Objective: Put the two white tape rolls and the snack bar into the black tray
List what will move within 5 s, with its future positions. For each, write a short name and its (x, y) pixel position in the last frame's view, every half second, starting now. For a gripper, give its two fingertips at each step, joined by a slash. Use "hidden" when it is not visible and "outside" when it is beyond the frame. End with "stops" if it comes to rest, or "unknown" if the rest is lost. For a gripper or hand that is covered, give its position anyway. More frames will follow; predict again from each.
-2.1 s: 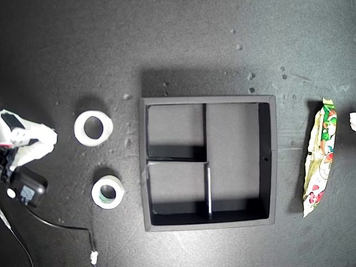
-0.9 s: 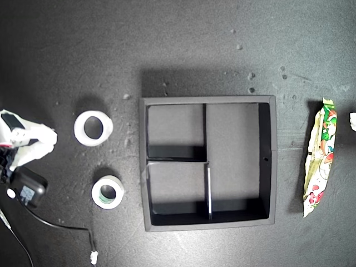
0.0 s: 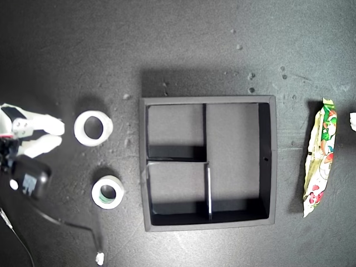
wide white tape roll: (93, 129) (93, 129) (93, 129) (93, 129) (93, 129) (93, 128) (92, 127) (106, 136) (132, 144) (159, 148) (171, 145)
colorful wrapped snack bar: (320, 156) (320, 156) (320, 156) (320, 156) (320, 156) (320, 156) (320, 156) (320, 156) (323, 154) (321, 152) (292, 151)
robot's left gripper: (59, 135)/(60, 134) (103, 154)/(104, 153) (105, 143)/(105, 143) (104, 138)/(107, 130) (86, 164)/(92, 157) (80, 149)/(88, 138) (87, 139)/(89, 135) (97, 145)/(98, 143) (138, 162)/(139, 161) (163, 151)/(164, 150) (164, 150)/(166, 149)
robot's right gripper: (353, 124)/(353, 123) (353, 124)/(353, 124) (347, 126)/(347, 125) (337, 114)/(338, 113) (330, 131)/(329, 117) (332, 160)/(330, 151) (336, 166)/(335, 162) (332, 168)/(315, 162) (329, 152)/(324, 149) (316, 154)/(314, 152) (259, 151)/(257, 150)

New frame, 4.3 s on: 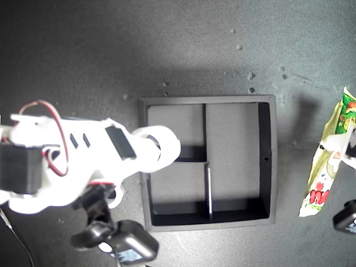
wide white tape roll: (155, 149) (167, 146) (179, 143) (186, 142) stops
white tape roll with green core: (108, 192) (108, 192) (108, 192) (108, 192) (108, 192) (108, 192) (108, 192) (108, 192) (105, 192) (127, 198) (165, 208)
colorful wrapped snack bar: (330, 152) (302, 151) (273, 150) (252, 148) (243, 143) (234, 139) (220, 145) (223, 148) stops
robot's left gripper: (148, 156)/(150, 155) (166, 151)/(167, 150) (161, 154)/(172, 144) (145, 153)/(157, 143) (120, 155)/(130, 144) (108, 219)/(118, 210) (95, 214)/(106, 203) (95, 215)/(105, 204) (97, 200)/(98, 198) (121, 206)/(123, 204) (165, 221)/(166, 220)
robot's right gripper: (327, 151)/(326, 149) (270, 148)/(268, 147) (255, 150)/(253, 149) (249, 135)/(248, 133) (262, 134)/(260, 133) (227, 134)/(225, 134) (234, 137)/(221, 137) (242, 125)/(232, 121) (245, 127)/(245, 126) (286, 120)/(286, 120) (298, 119)/(298, 119)

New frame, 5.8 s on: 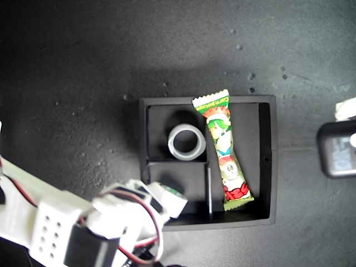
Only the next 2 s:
robot's left gripper: (143, 205)/(150, 198) (91, 139)/(91, 139) (67, 127)/(67, 127) (68, 130)/(68, 129) (59, 128)/(59, 128)
robot's right gripper: (333, 124)/(333, 123) outside (352, 123)/(352, 123) (345, 119)/(345, 119) (354, 116)/(354, 116)

